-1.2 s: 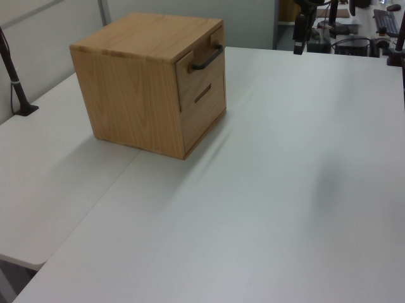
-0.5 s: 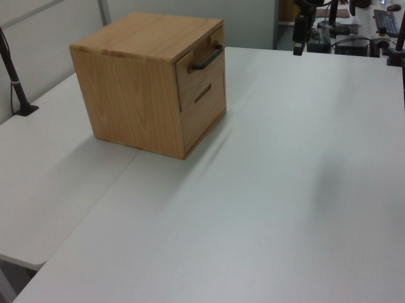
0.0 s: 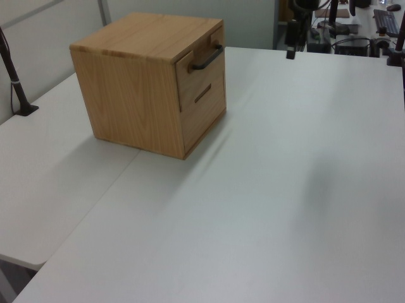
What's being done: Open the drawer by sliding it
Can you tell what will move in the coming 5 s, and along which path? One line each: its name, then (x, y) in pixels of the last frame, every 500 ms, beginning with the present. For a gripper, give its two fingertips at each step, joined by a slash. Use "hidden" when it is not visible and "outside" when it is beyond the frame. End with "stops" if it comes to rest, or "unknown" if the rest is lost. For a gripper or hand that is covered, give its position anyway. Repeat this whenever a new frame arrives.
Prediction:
wooden drawer with black handle: (170, 66) (170, 66) (170, 66) (170, 66) (170, 66) (173, 66) (190, 69) (211, 72) (229, 74) (234, 75) (234, 76)
gripper: (300, 46)/(291, 59) (271, 42)/(244, 37) (239, 48)/(225, 39) (225, 56)/(213, 48) (218, 61)/(211, 56) (217, 59)/(212, 56) (239, 62)/(233, 59) (267, 65)/(262, 64) (283, 66)/(277, 65) (298, 61)/(281, 60) (307, 34)/(278, 32)

